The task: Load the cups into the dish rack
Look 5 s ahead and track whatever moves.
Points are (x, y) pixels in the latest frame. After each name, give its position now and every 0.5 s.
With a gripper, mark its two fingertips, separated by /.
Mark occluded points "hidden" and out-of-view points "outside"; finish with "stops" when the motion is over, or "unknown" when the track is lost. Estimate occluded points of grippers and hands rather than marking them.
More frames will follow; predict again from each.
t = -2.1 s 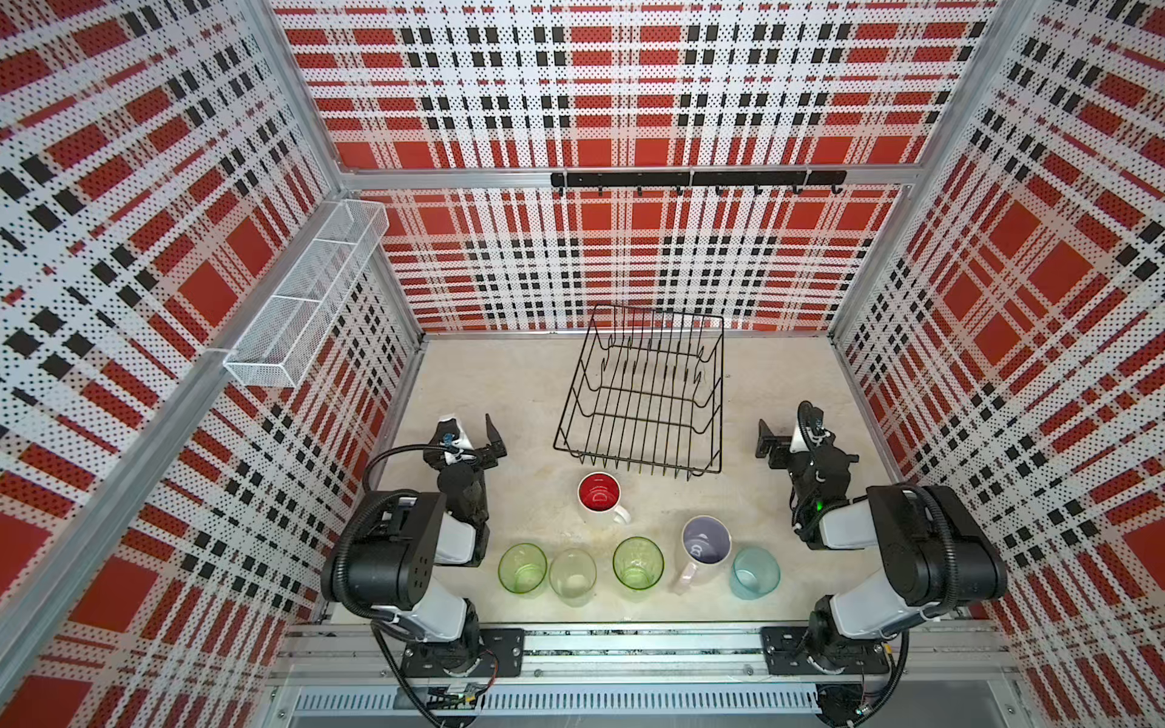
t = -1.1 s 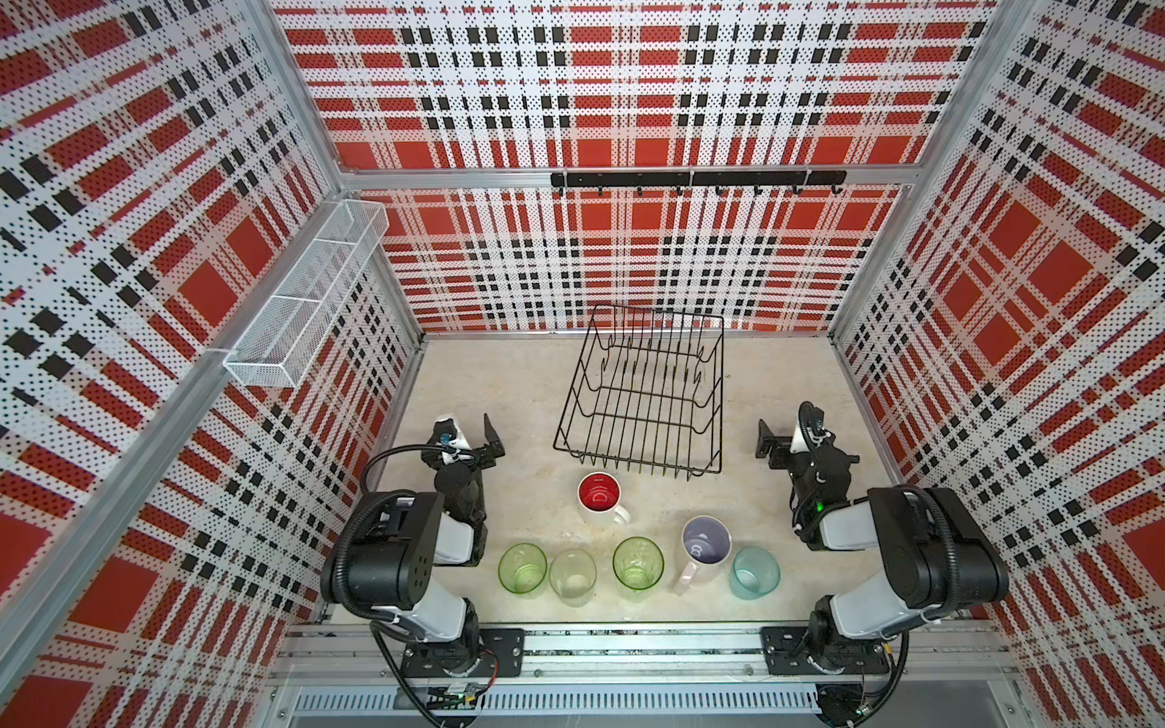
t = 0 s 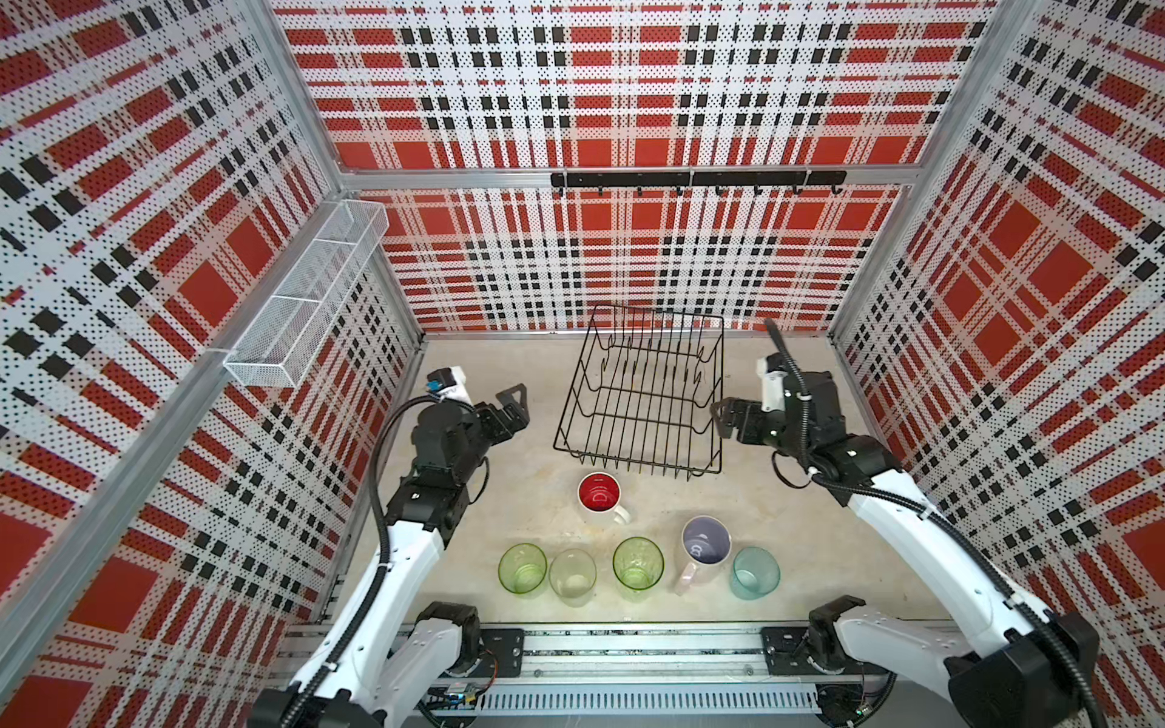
black wire dish rack: (646, 391) (646, 391) (648, 391) (640, 392) (630, 388) stops
robot's left gripper: (484, 405)/(522, 387) (534, 425)/(577, 419) (544, 429)/(586, 423) (542, 432)/(584, 427) (535, 432)/(578, 426) (534, 432)/(576, 425) (531, 428)/(573, 422) (525, 454)/(569, 449) stops
robot's right gripper: (711, 408)/(752, 412) (701, 425)/(735, 428) (713, 422)/(720, 423) (715, 415)/(718, 415) (693, 402)/(696, 402) (693, 400)/(700, 400) (696, 388)/(714, 387) (625, 464)/(645, 459) (610, 499)/(634, 495) (607, 498)/(629, 495) (620, 494)/(625, 494)

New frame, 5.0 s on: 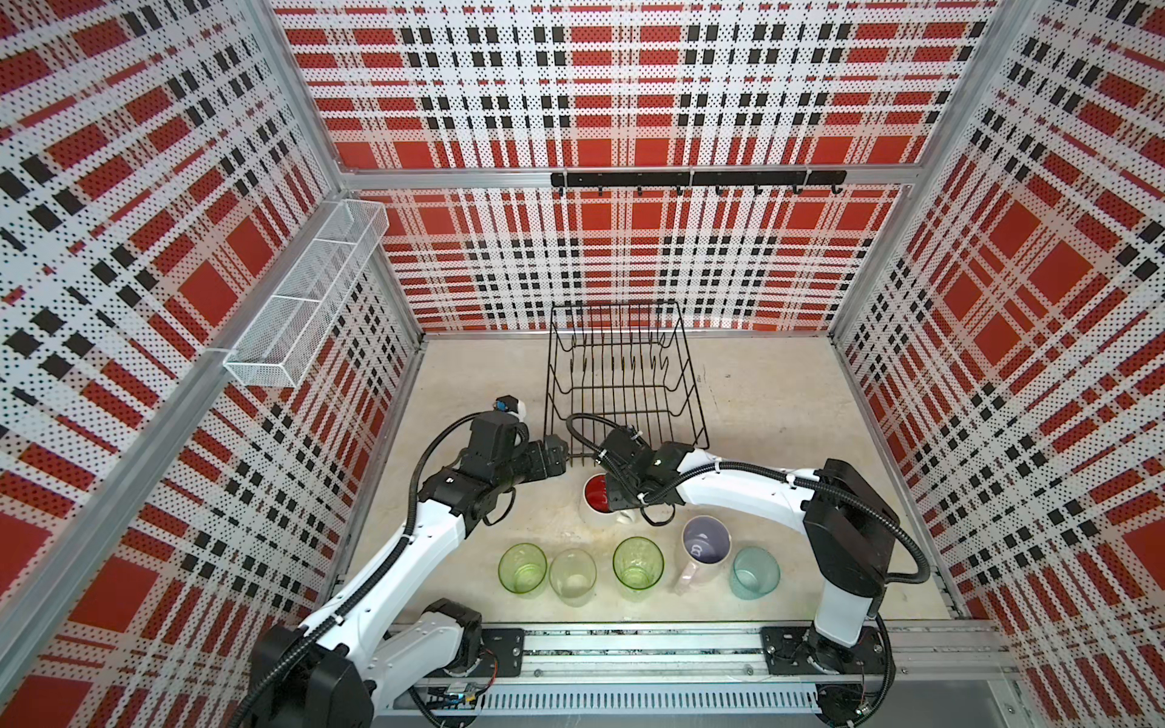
white mug with red interior: (606, 497) (626, 491) (645, 484) (651, 457) (645, 408) (641, 383) (625, 378) (609, 389) (594, 398) (589, 392) (583, 383)
robot's left gripper: (524, 455)/(566, 447) (525, 439)/(567, 429) (524, 421)/(566, 410) (549, 405)/(585, 397) (576, 384)/(600, 384) (596, 383)/(605, 390) (604, 376)/(609, 383) (590, 381)/(597, 382) (601, 391)/(607, 392) (597, 386)/(601, 385) (574, 380)/(588, 370)
robot's right gripper: (619, 494)/(624, 493) (640, 500)/(644, 500) (657, 489)/(662, 489) (664, 463)/(668, 463) (664, 416)/(667, 418) (655, 390)/(656, 393) (640, 385)/(639, 388) (629, 396)/(629, 398) (608, 409)/(608, 411) (605, 402)/(605, 406) (630, 387)/(630, 407)

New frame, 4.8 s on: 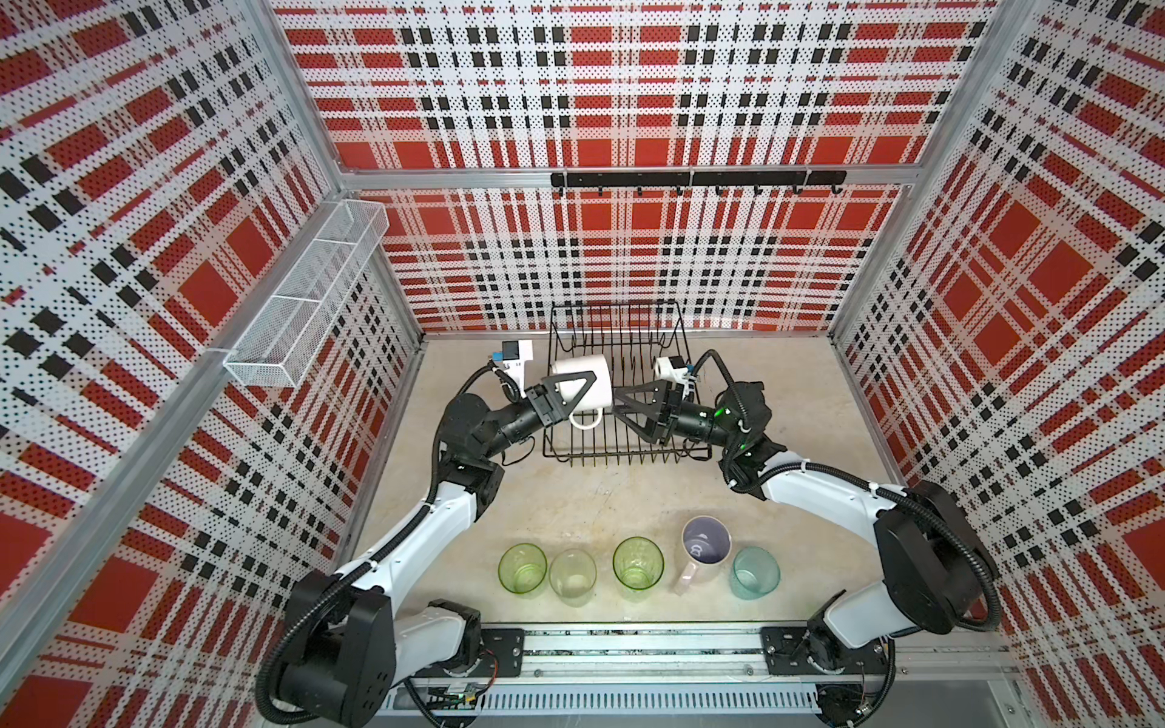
robot's left gripper: (585, 381)/(592, 374) (569, 373)/(600, 361) (565, 392)/(604, 389) (566, 390)/(604, 391) (559, 390)/(596, 389) (565, 392)/(601, 392) (568, 382)/(608, 381) (563, 354)/(607, 353) (540, 389)/(586, 386) (525, 389)/(570, 381) (522, 390)/(566, 381)
robot's right gripper: (617, 392)/(614, 409) (665, 384)/(673, 402) (697, 426)/(735, 439) (727, 430)/(762, 448) (715, 442)/(745, 461) (714, 440)/(744, 459) (714, 440)/(744, 459) (727, 424)/(760, 438) (666, 477)/(695, 470) (640, 544)/(664, 531) (645, 546)/(658, 539)

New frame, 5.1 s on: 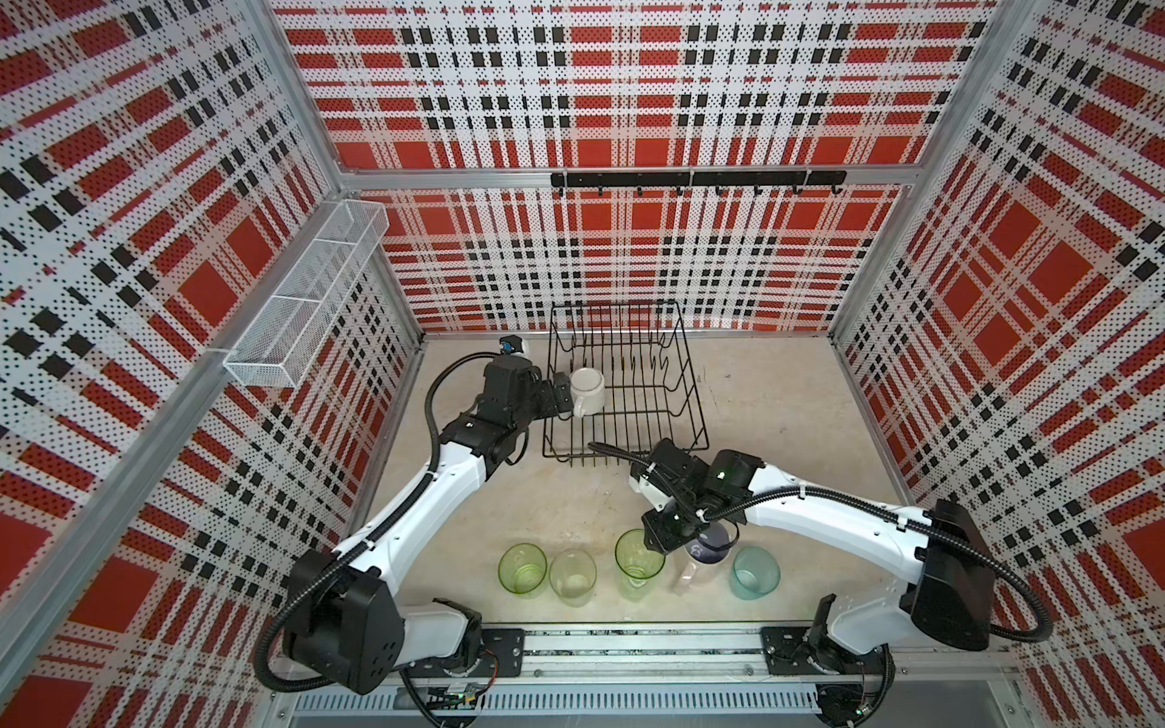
tall green glass: (639, 562) (649, 535) (666, 443) (652, 388) (642, 386) (638, 388) (634, 391) (623, 386) (621, 378) stops
robot's left gripper: (522, 389)/(567, 380) (527, 385)/(572, 377) (564, 367)/(597, 359) (596, 368)/(609, 373) (622, 372)/(626, 393) (623, 370)/(626, 391) (625, 373)/(628, 389) (606, 369)/(612, 379) (577, 351)/(606, 354) (604, 358)/(639, 363) (609, 367)/(642, 375)
robot's right gripper: (646, 546)/(658, 540) (663, 532)/(666, 530) (701, 433)/(705, 433) (681, 390)/(682, 391) (669, 390)/(669, 390) (663, 394)/(663, 395) (659, 395)/(659, 396) (661, 387)/(664, 396) (689, 421)/(719, 427) (709, 455)/(750, 459) (710, 457)/(753, 463)

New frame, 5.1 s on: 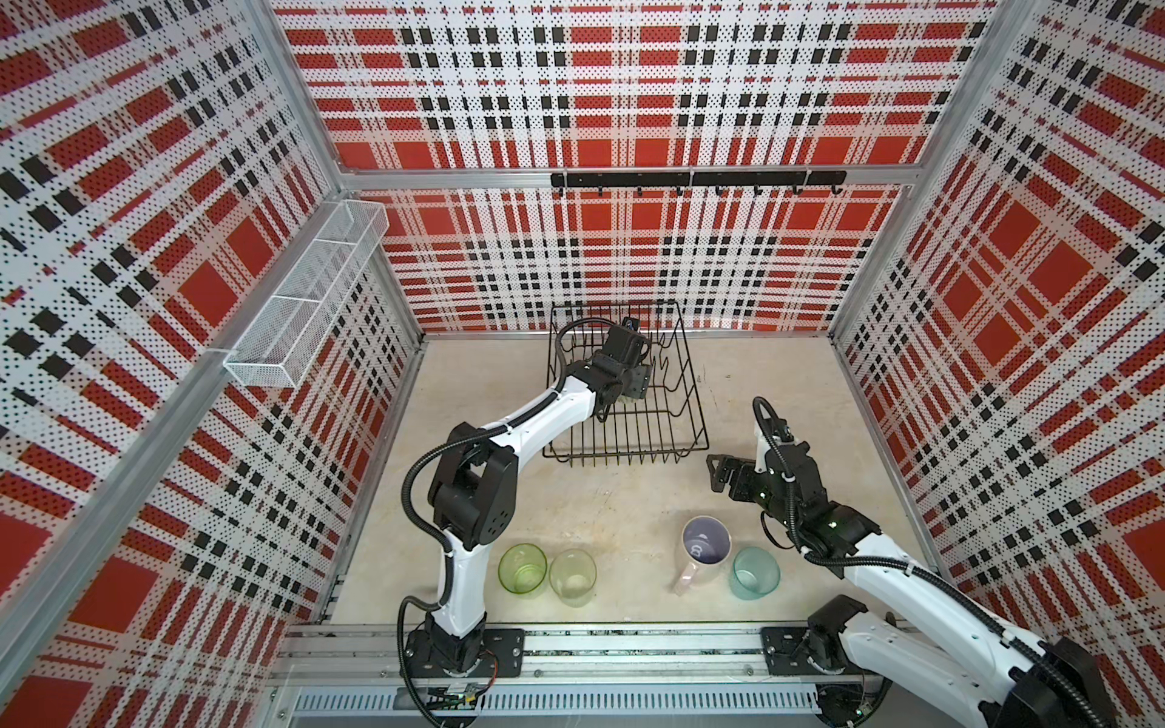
pink mug with purple interior: (703, 550) (703, 550) (703, 550) (703, 550) (703, 550) (703, 550) (703, 550) (695, 534) (686, 498) (685, 434) (673, 423)
robot's left gripper: (611, 367)/(643, 375) (612, 371)/(644, 381) (611, 362)/(649, 374) (587, 340)/(634, 347) (533, 384)/(584, 384) (507, 403)/(555, 394) (513, 400)/(558, 390) (508, 398)/(554, 388) (526, 383)/(570, 382) (592, 385)/(615, 380) (628, 407)/(644, 396)
robot's right gripper: (709, 458)/(751, 464) (710, 454)/(752, 460) (713, 439)/(756, 446) (747, 411)/(785, 427) (735, 427)/(773, 440) (698, 507)/(737, 506) (696, 534)/(735, 530) (712, 528)/(717, 527) (706, 492)/(710, 491) (710, 429)/(715, 428) (698, 416)/(703, 414)

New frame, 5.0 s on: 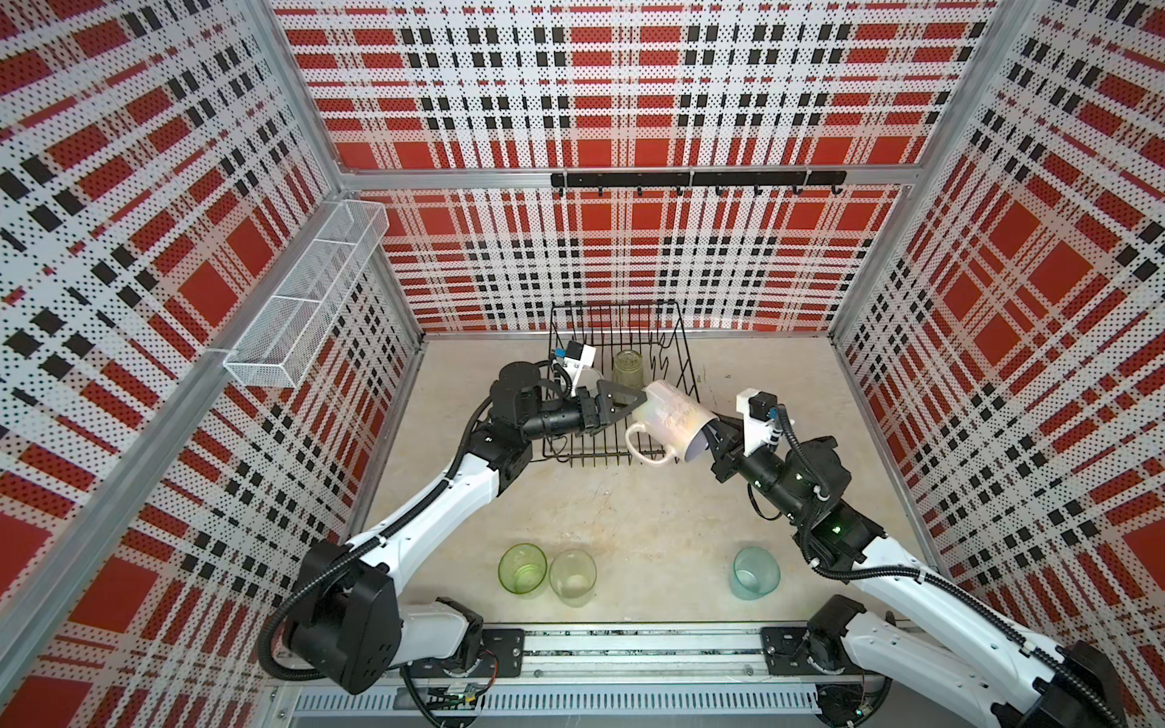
pink mug with purple interior: (672, 422) (668, 415) (652, 424) (630, 417) (603, 404) (586, 413) (582, 420) stops
robot's left gripper: (630, 409)/(646, 398) (645, 410)/(656, 398) (653, 422)/(656, 405) (638, 417)/(639, 399) (593, 400)/(604, 381) (557, 403)/(593, 393) (560, 405)/(599, 402) (571, 401)/(609, 410) stops
robot's right gripper: (697, 416)/(701, 413) (692, 408)/(695, 405) (672, 414)/(675, 410) (664, 414)/(676, 401) (667, 429)/(705, 401) (694, 441)/(737, 427) (702, 435)/(745, 429) (700, 437)/(742, 431) (697, 439)/(739, 432) stops

